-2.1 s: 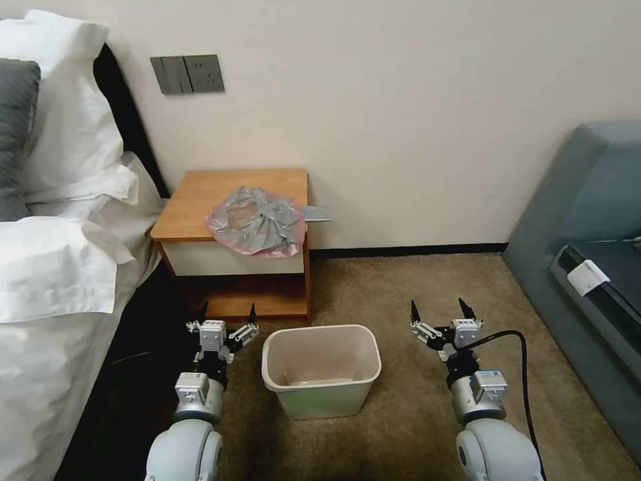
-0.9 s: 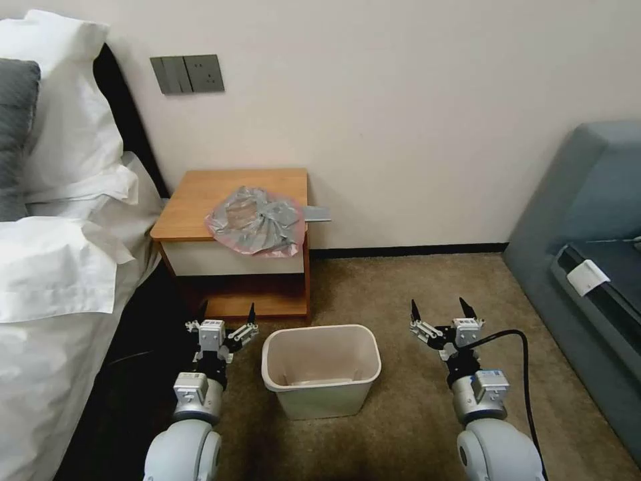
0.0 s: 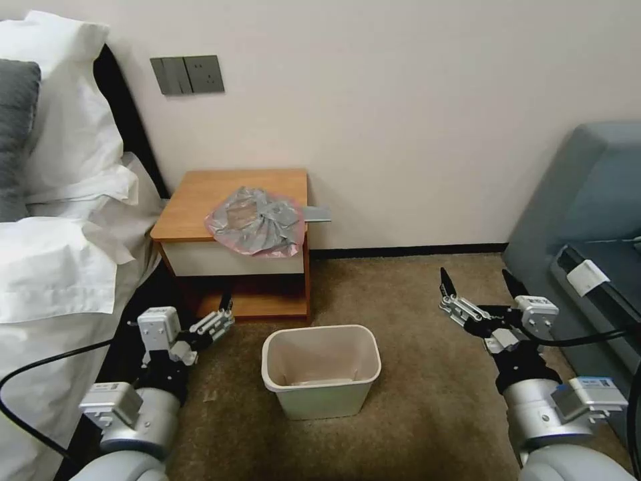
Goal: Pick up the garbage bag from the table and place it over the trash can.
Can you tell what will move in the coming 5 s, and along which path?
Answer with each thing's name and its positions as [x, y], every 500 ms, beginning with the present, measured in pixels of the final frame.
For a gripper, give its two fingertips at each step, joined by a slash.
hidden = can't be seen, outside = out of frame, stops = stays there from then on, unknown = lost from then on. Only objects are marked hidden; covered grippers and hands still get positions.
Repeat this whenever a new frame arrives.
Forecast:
gray garbage bag with pink rim: [257, 220] [257, 220] [257, 220] [257, 220] [257, 220] [257, 220] [257, 220] [255, 244] [258, 305] [273, 363] [274, 365]
robot's left gripper: [174, 294]/[230, 289] [165, 288]/[223, 287] [158, 288]/[218, 286] [160, 297]/[218, 293] [159, 301]/[216, 297] [157, 303]/[215, 298] [157, 304]/[215, 299] [157, 304]/[215, 299] [158, 300]/[216, 295] [156, 295]/[215, 290] [162, 291]/[220, 287]
robot's right gripper: [504, 274]/[444, 271] [480, 277]/[428, 272] [460, 275]/[415, 267] [387, 256]/[369, 231] [341, 236]/[337, 206] [323, 226]/[319, 201] [319, 218]/[317, 209] [317, 220]/[317, 220] [311, 280]/[311, 280] [325, 318]/[325, 318] [329, 324]/[329, 324]

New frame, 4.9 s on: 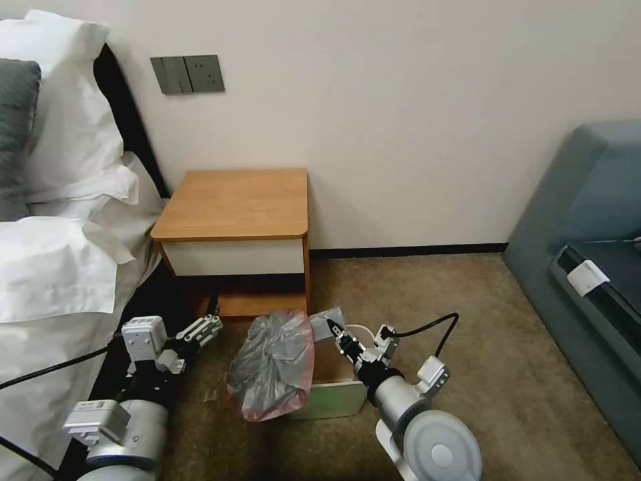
gray garbage bag with pink rim: [274, 363] [274, 372] [267, 376] [279, 370] [278, 370] [279, 370] [286, 370] [293, 370] stops
robot's left gripper: [158, 294]/[217, 289] [170, 290]/[227, 286] [180, 292]/[236, 290] [201, 305]/[256, 309] [243, 333]/[291, 339] [236, 352]/[278, 351] [242, 354]/[273, 352] [247, 354]/[276, 353] [252, 358]/[279, 356] [256, 357]/[282, 355] [261, 360]/[277, 358]
robot's right gripper: [330, 323]/[330, 323] [332, 330]/[328, 327] [358, 336]/[336, 323] [374, 329]/[346, 309] [388, 328]/[360, 306] [385, 330]/[358, 308] stops

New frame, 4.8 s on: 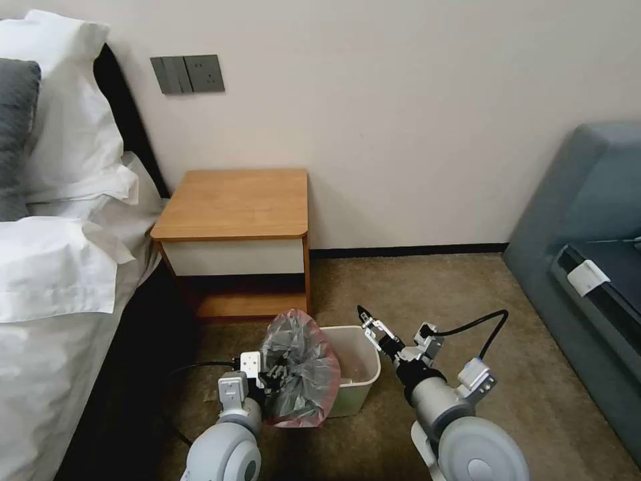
gray garbage bag with pink rim: [297, 369] [290, 368] [273, 340] [260, 316] [265, 317] [266, 317] stops
pale plastic trash can: [320, 371] [317, 373] [301, 327] [291, 303] [296, 306] stops
robot's left gripper: [257, 360]/[282, 357] [263, 355]/[267, 355] [244, 322]/[247, 321] [228, 288]/[231, 287] [235, 285]/[238, 285] [235, 282]/[239, 282] [237, 281]/[240, 281] [234, 283]/[238, 283] [231, 282]/[235, 282] [231, 288]/[235, 288] [237, 282]/[240, 282]
robot's right gripper: [387, 333]/[361, 309] [390, 326]/[363, 302] [394, 288]/[362, 276] [351, 297]/[310, 310] [330, 293]/[288, 310] [320, 282]/[278, 293] [310, 272]/[273, 281] [293, 276]/[280, 280] [289, 280]/[288, 280] [313, 250]/[312, 250] [320, 286]/[306, 292]

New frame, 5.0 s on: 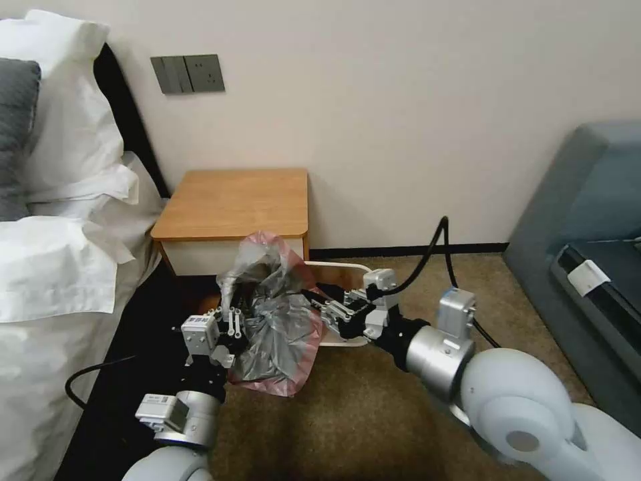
gray garbage bag with pink rim: [270, 315] [271, 313] [271, 311] [271, 311] [270, 312] [269, 321] [280, 313] [285, 298] [288, 296] [291, 294] [296, 293]
pale plastic trash can: [301, 304] [302, 302] [303, 301] [303, 300] [302, 299] [297, 299] [297, 299] [299, 295] stops
robot's left gripper: [237, 282]/[240, 282] [239, 280]/[243, 280] [239, 277]/[242, 277] [238, 275]/[242, 275] [237, 276]/[241, 276] [233, 280]/[236, 280] [233, 282]/[237, 282] [233, 279]/[237, 279] [233, 276]/[236, 276] [232, 271]/[235, 270] [231, 269]/[235, 269]
robot's right gripper: [320, 286]/[306, 292] [324, 270]/[286, 284] [320, 268]/[277, 282] [301, 268]/[276, 276] [288, 274]/[286, 275] [290, 277]/[289, 277] [311, 237]/[311, 237] [329, 224]/[328, 224] [344, 228]/[337, 230] [374, 228]/[345, 236] [401, 227]/[361, 236]

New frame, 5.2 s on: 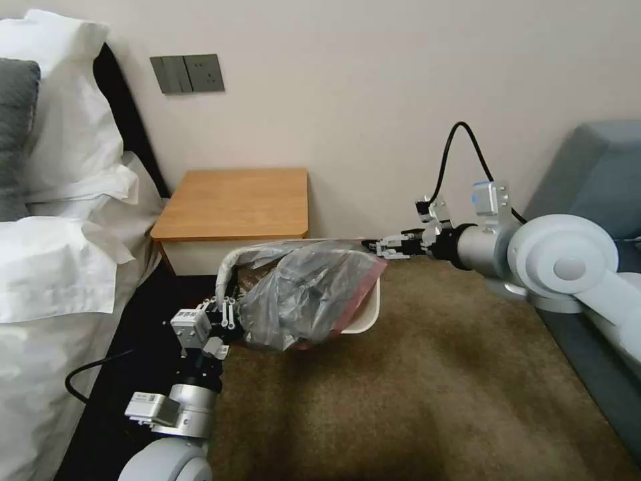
gray garbage bag with pink rim: [297, 293] [303, 299] [301, 289] [292, 281] [294, 283] [303, 287] [306, 289] [306, 294] stops
pale plastic trash can: [298, 291] [301, 294] [298, 286] [289, 280] [292, 282] [301, 287] [303, 288] [303, 293] stops
robot's left gripper: [231, 269]/[234, 269] [232, 269]/[235, 269] [234, 273]/[238, 272] [220, 276]/[223, 275] [230, 280]/[233, 279] [240, 282]/[243, 280] [242, 285]/[245, 284] stops
robot's right gripper: [404, 233]/[365, 242] [412, 254]/[378, 271] [406, 281]/[372, 304] [397, 310]/[365, 336] [361, 321]/[336, 341] [348, 317]/[324, 341] [334, 321]/[316, 341] [337, 329]/[320, 353] [341, 323]/[322, 350] [330, 326]/[315, 345] [319, 335]/[315, 339]

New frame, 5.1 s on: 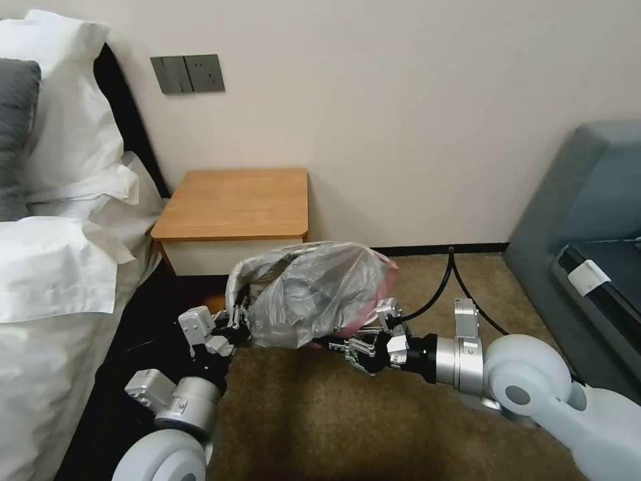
robot's right gripper: [318, 338]/[317, 339] [318, 345]/[318, 345] [326, 339]/[326, 339] [331, 337]/[331, 337] [335, 344]/[325, 356] [365, 318]/[345, 344] [369, 313]/[354, 339] [350, 320]/[338, 343] [348, 323]/[344, 330] [359, 321]/[359, 321] [376, 306]/[376, 306]

